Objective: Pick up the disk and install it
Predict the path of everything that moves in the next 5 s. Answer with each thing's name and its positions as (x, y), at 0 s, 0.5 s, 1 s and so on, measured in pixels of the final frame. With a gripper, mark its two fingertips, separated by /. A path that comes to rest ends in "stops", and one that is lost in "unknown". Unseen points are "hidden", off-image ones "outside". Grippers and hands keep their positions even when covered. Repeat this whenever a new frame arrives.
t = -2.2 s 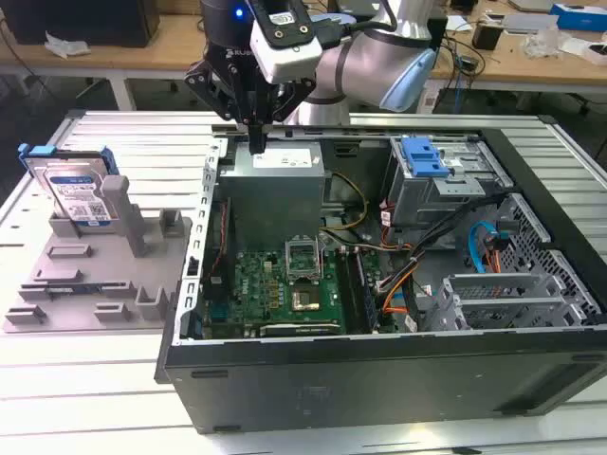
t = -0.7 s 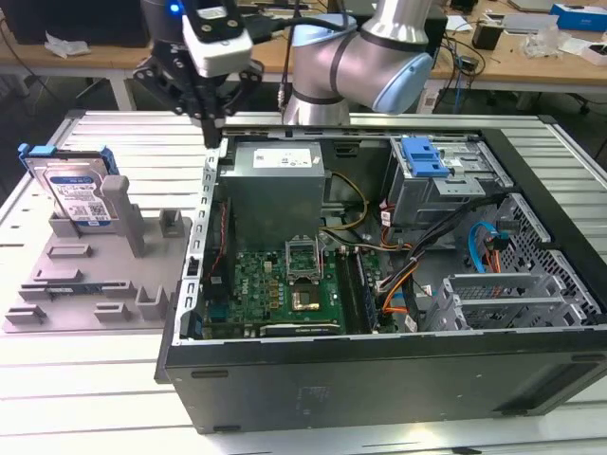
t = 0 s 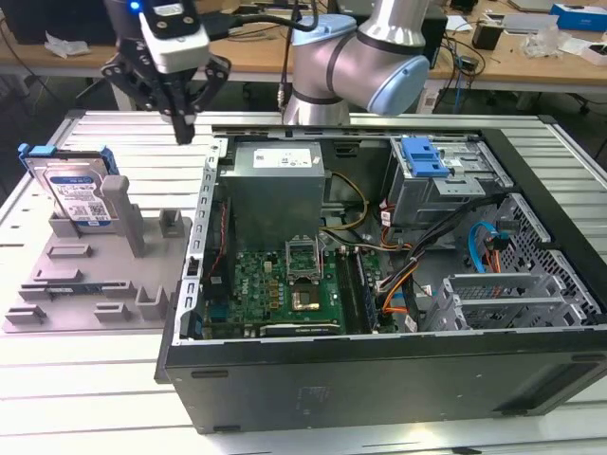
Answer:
gripper: (185, 143)/(185, 143) (168, 141)/(168, 141) (143, 139)/(142, 139) (120, 137)/(119, 137) (100, 135)/(100, 135) (81, 132)/(81, 132) (70, 129)/(70, 129) stops

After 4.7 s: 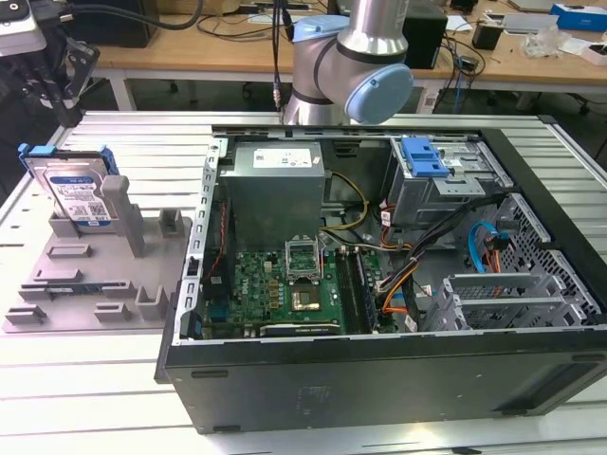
gripper: (70, 128)/(69, 128) (70, 128)/(69, 128) (68, 128)/(67, 128) (67, 128)/(66, 128) (68, 128)/(64, 129) (80, 125)/(48, 131) (80, 125)/(46, 132) (78, 124)/(46, 133) stops

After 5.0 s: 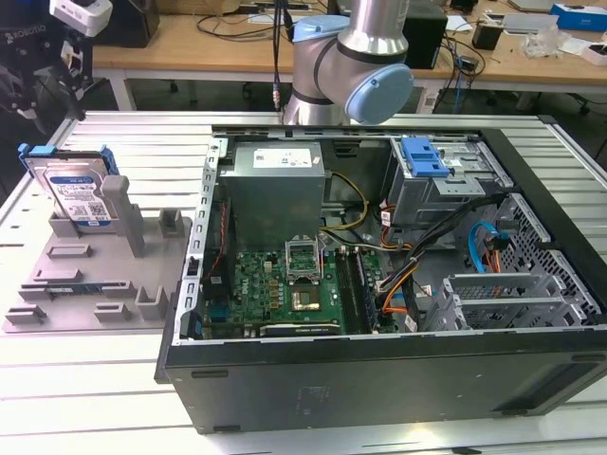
gripper: (74, 123)/(45, 137) (72, 123)/(46, 137) (71, 123)/(46, 138) (69, 123)/(46, 139) (68, 123)/(47, 140) (68, 123)/(47, 140) (68, 124)/(50, 141) (67, 124)/(50, 141) (58, 121)/(41, 138) (56, 121)/(41, 138) (49, 123)/(34, 140)

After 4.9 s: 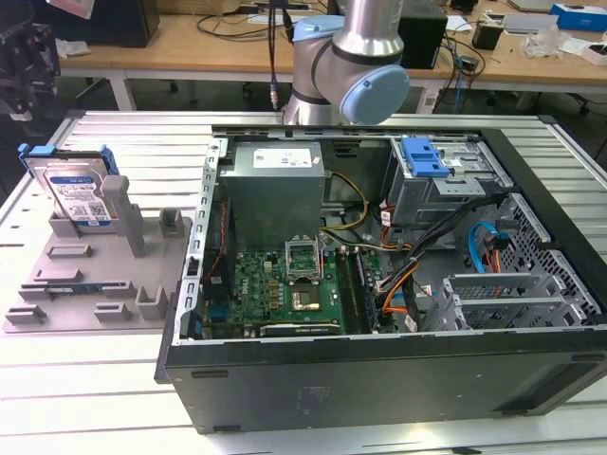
gripper: (51, 122)/(36, 139) (42, 125)/(27, 142) (42, 128)/(27, 145) (43, 131)/(29, 148) (44, 135)/(32, 152) (45, 138)/(33, 155) (45, 141)/(34, 159) (46, 144)/(36, 161) (47, 147)/(37, 164) (48, 149)/(39, 167) (49, 152)/(40, 169)

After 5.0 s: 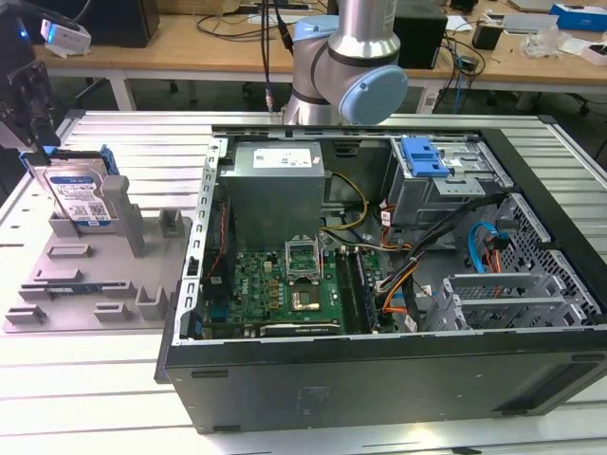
gripper: (49, 152)/(40, 169) (50, 155)/(41, 172) (51, 156)/(42, 174) (52, 158)/(43, 175) (53, 160)/(44, 178) (54, 161)/(45, 179) (54, 161)/(45, 179) (55, 164)/(46, 181) (55, 165)/(47, 182) stops

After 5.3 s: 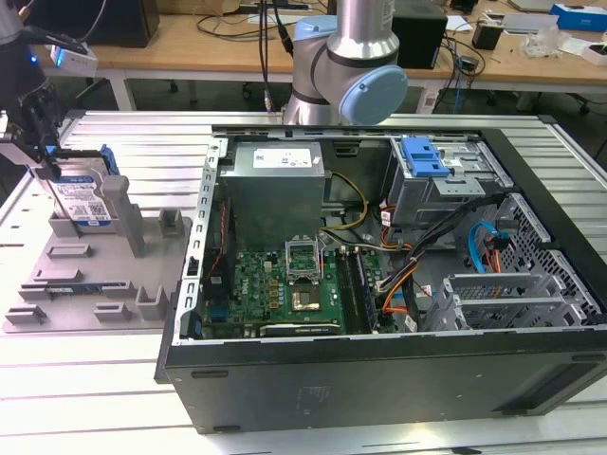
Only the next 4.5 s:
hard disk in blue caddy: (77, 189) (77, 189) (78, 188) (77, 187) (76, 185) (76, 184) (75, 182) (72, 178) (70, 173) (69, 169)
gripper: (56, 169)/(49, 182) (56, 169)/(49, 182) (56, 170)/(50, 182) (56, 170)/(50, 182) (56, 169)/(49, 181) (54, 166)/(47, 179) (53, 163)/(45, 175) (50, 158)/(42, 170) (47, 152)/(39, 165) (44, 146)/(36, 159)

